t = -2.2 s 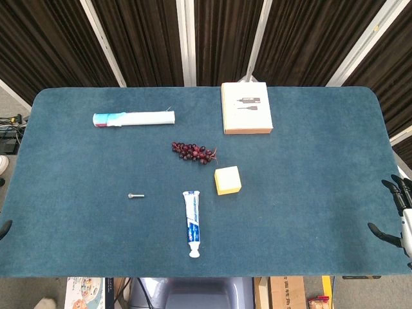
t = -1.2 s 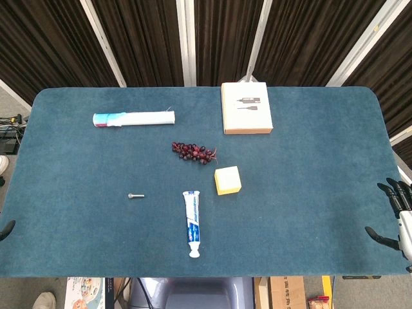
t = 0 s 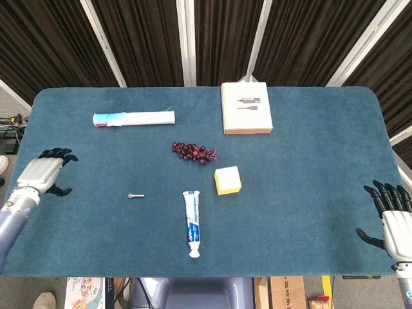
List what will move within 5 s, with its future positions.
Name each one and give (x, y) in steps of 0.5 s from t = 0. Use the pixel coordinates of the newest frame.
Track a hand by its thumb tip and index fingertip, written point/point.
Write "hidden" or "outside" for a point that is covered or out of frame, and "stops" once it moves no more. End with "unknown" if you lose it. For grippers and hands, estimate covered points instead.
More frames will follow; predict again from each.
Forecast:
left robot hand: (71, 189)/(77, 160) (106, 190)/(110, 169) (120, 198)/(122, 180) (133, 194)/(134, 179) (138, 196)/(140, 183) (140, 197)/(141, 186) (140, 199)/(141, 189) (144, 199)/(145, 191) stops

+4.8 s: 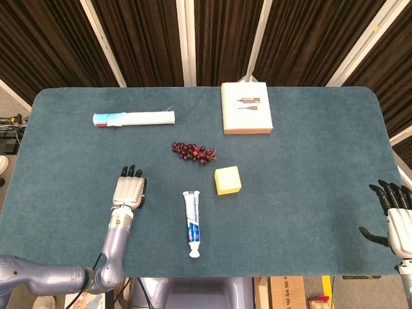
small silver bolt: (135, 196) (135, 196) (135, 193) (135, 191) (139, 188) (143, 187) (143, 187) (140, 190) (138, 193) (135, 195) (133, 196)
left robot hand: (143, 198)/(144, 194) (143, 198)/(144, 194) (142, 195)/(143, 191) (141, 192)/(141, 188) (142, 190)/(142, 185) (145, 189)/(145, 184) (144, 189)/(144, 185) (141, 192)/(141, 188) (139, 195)/(138, 190) (135, 197)/(135, 191) (131, 201)/(135, 171)

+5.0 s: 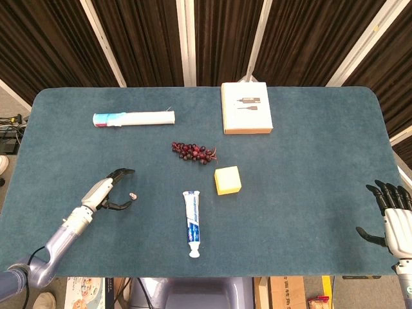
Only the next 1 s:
left robot hand: (131, 201)/(135, 171) (102, 189)/(102, 152) (39, 208)/(30, 167)

